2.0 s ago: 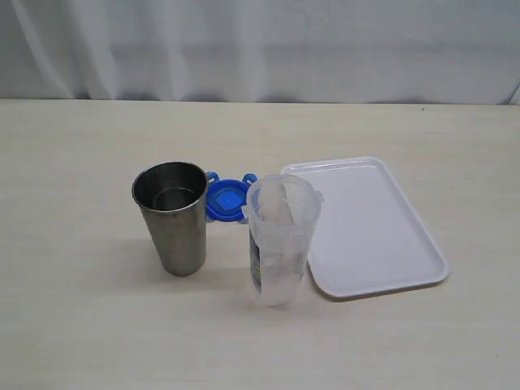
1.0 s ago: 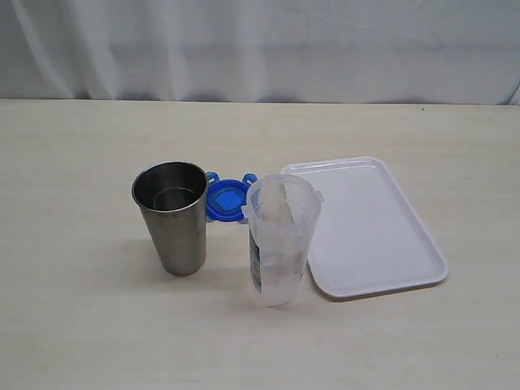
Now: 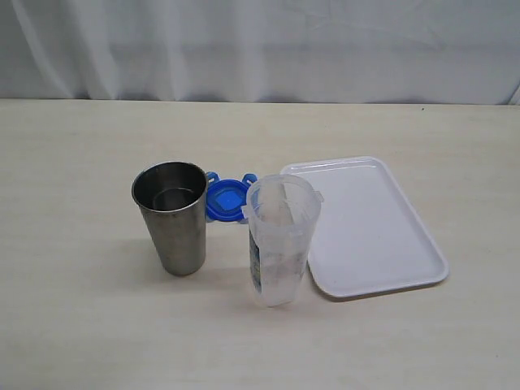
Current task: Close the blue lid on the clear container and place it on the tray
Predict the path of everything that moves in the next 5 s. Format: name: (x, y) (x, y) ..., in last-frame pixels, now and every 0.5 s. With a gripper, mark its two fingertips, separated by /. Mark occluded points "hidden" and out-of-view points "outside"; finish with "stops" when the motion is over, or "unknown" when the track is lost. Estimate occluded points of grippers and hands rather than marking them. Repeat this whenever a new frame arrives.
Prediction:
robot's left gripper: outside (25, 163)/(94, 182) (67, 186)/(128, 217) (114, 212)/(160, 260) (143, 200)/(180, 247) (152, 188)/(194, 235) (157, 172)/(199, 220) (160, 180)/(201, 225) (167, 178)/(206, 225) (175, 177)/(212, 224) (181, 176)/(219, 224)

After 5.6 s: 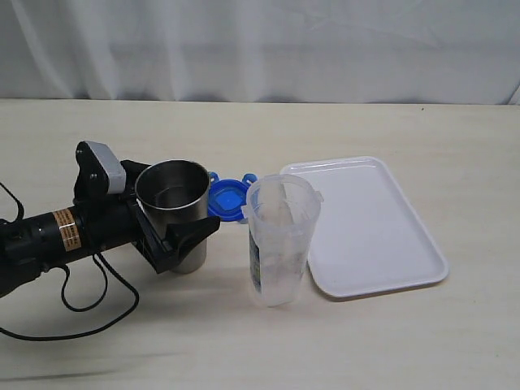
stainless steel cup: (174, 214) (178, 214) (174, 201) (188, 162) (217, 112) (234, 106) (253, 111) (262, 124) (270, 127) (271, 124) (271, 121)
robot's left gripper: (180, 174)/(219, 222) (183, 180)/(214, 214) (180, 176)/(212, 210) (169, 124)/(206, 152) (217, 73)/(259, 104) (230, 72)/(270, 101) (255, 73)/(292, 111) (268, 90)/(298, 139) (280, 93)/(304, 149) (282, 90)/(302, 152) (283, 88)/(300, 153)

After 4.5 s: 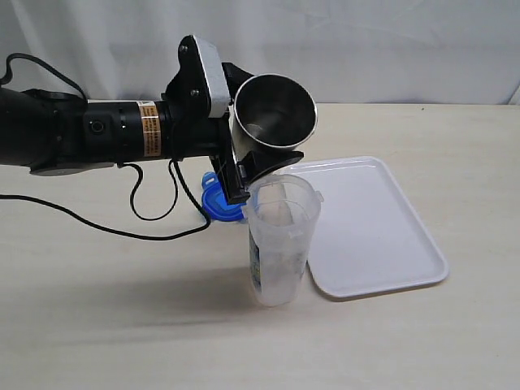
robot's left gripper: (282, 90)/(302, 152) (283, 88)/(300, 153) (285, 87)/(299, 154) (290, 83)/(300, 154) (290, 84)/(296, 155) (287, 87)/(290, 157) (285, 90)/(285, 158) (286, 90)/(284, 158) stops

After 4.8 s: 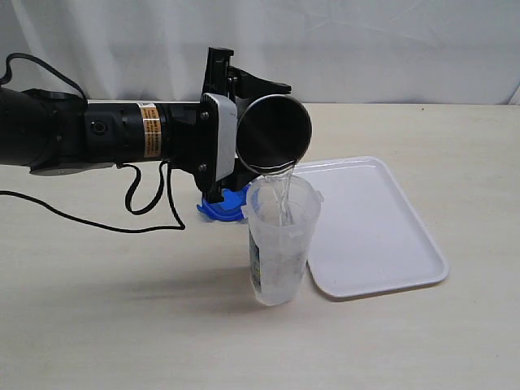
stainless steel cup: (273, 133) (273, 133) (225, 102) (181, 80) (144, 74) (142, 87) (154, 88) (157, 91) (159, 97) (161, 102) (161, 102)
robot's left gripper: (289, 90)/(281, 157) (288, 90)/(281, 157) (256, 71)/(284, 127) (180, 51)/(221, 69) (133, 45)/(174, 54) (130, 60)/(170, 68) (138, 60)/(177, 68) (150, 76)/(188, 87) stops

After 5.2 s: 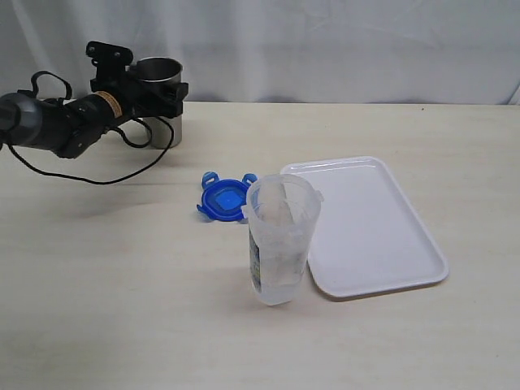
stainless steel cup: (161, 102) (162, 102) (155, 100) (152, 100) stops
robot's left gripper: (151, 79)/(188, 89) (154, 92)/(197, 103) (138, 111)/(181, 120) (136, 136)/(178, 145) (100, 126)/(149, 135) (42, 82)/(106, 94) outside/(26, 35) outside/(7, 20) outside outside (37, 152)/(37, 152)

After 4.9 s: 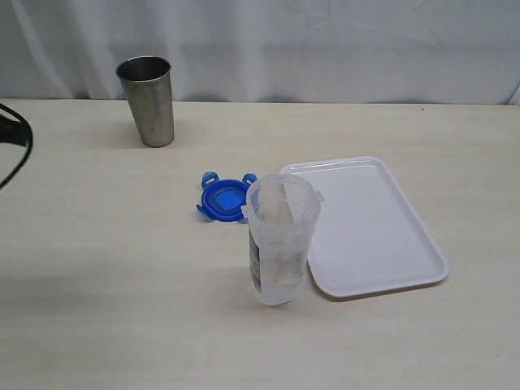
blue lid: (227, 198) (227, 198) (227, 198) (227, 198) (227, 198) (227, 198) (228, 201) (231, 207) (232, 210) (229, 201) (199, 215)
robot's left gripper: outside (136, 190)/(157, 192) (196, 212)/(215, 199) (200, 218)/(219, 205) (197, 212)/(215, 199) (193, 213)/(213, 201) (196, 215)/(215, 202) (203, 208)/(206, 206) (205, 205)/(206, 204) (207, 178)/(208, 177) (178, 199)/(179, 198)

